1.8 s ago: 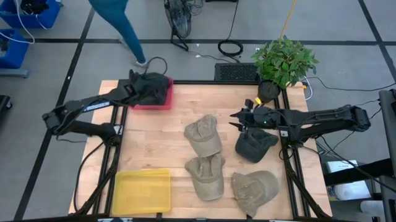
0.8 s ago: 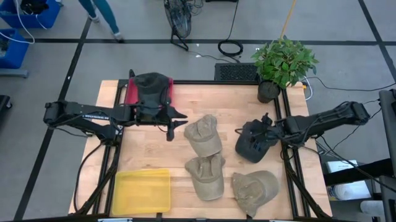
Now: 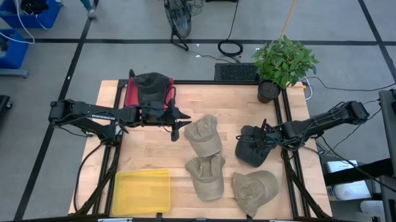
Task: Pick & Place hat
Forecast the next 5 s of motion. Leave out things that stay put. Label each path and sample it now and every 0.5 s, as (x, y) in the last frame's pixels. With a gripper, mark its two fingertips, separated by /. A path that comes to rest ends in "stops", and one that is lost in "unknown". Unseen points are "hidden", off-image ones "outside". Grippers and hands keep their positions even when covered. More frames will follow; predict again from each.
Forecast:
black cap: (254, 147) (251, 143) (239, 134) (226, 124) (213, 114) (213, 116) (215, 121) (212, 117) (192, 99) (165, 90) (153, 88)
robot's left gripper: (192, 118)/(192, 122) (193, 119)/(193, 123) (195, 123)/(195, 128) (201, 133)/(201, 138) (203, 125)/(204, 132) (204, 124)/(205, 127) (203, 124)/(204, 125) (201, 121)/(202, 122) (182, 100)/(182, 101) (152, 91)/(152, 91) (144, 94)/(145, 94)
robot's right gripper: (251, 147)/(253, 142) (250, 143)/(250, 142) (236, 129)/(237, 129) (221, 115)/(221, 115) (214, 112)/(214, 112) (213, 113)/(213, 113) (213, 116)/(213, 115) (214, 116)/(215, 112) (223, 121)/(224, 114) (227, 123)/(228, 118) (232, 119)/(233, 114)

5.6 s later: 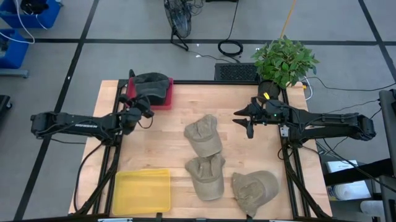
black cap: (151, 90) (152, 94) (153, 99) (154, 104) (156, 112) (157, 114) (157, 113) (156, 110) (152, 102) (149, 92) (149, 91)
robot's left gripper: (142, 92)/(144, 94) (146, 95)/(154, 101) (143, 97)/(150, 102) (151, 97)/(157, 103) (160, 112)/(164, 119) (155, 116)/(158, 123) (156, 111)/(159, 120) (157, 115)/(157, 115) (151, 106)/(151, 106) (144, 93)/(144, 94) (145, 95)/(145, 96)

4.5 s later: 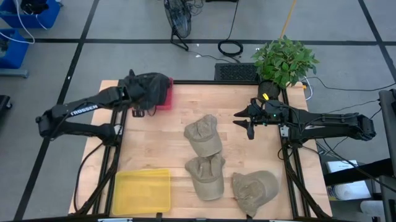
robot's left gripper: (144, 93)/(144, 94) (145, 95)/(145, 96) (152, 89)/(152, 90) (151, 94)/(151, 95) (150, 93)/(150, 94) (149, 88)/(150, 89) (148, 88)/(149, 93) (146, 84)/(153, 90) (148, 94)/(152, 96) (148, 95)/(152, 97) (149, 91)/(153, 93)

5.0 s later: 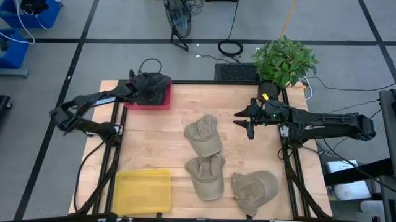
beige cap: (204, 136) (204, 136) (204, 136) (204, 136) (205, 136) (205, 135) (200, 137) (183, 148) (166, 164) (157, 174) (147, 184)
robot's left gripper: (149, 91)/(153, 93) (152, 90)/(156, 92) (179, 114)/(180, 119) (197, 130)/(197, 135) (204, 132)/(207, 139) (204, 131)/(206, 137) (202, 136)/(202, 137) (179, 141)/(179, 141) (159, 170)/(159, 170) (144, 187)/(144, 187) (139, 190)/(139, 190)

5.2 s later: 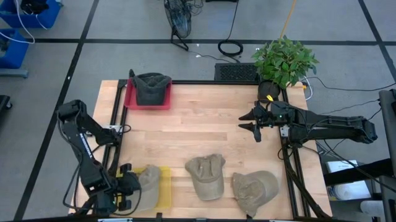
beige cap: (207, 176) (207, 176) (207, 176) (207, 176) (207, 176) (207, 176) (204, 174) (200, 170) (195, 166) (175, 174) (149, 187)
robot's left gripper: (141, 189)/(141, 189) (140, 181)/(140, 181) (136, 184)/(136, 189) (161, 163)/(161, 170) (193, 155)/(193, 161) (208, 162)/(207, 170) (211, 173)/(212, 182) (209, 174)/(210, 179) (203, 174)/(203, 175) (176, 171)/(176, 171) (149, 195)/(149, 196)

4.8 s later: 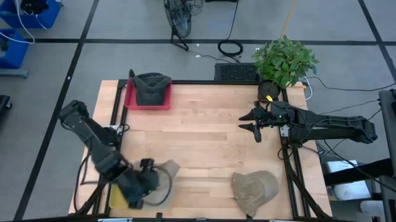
beige cap: (157, 184) (141, 190) stops
robot's left gripper: (157, 188)/(157, 188) (139, 195)/(139, 196) (137, 191)/(137, 192) (138, 188)/(138, 189) (138, 189)/(138, 192) (138, 190)/(137, 197) (155, 178)/(154, 185) (169, 157)/(170, 164) (195, 141)/(195, 148) (204, 128)/(205, 135) (215, 139)/(214, 146)

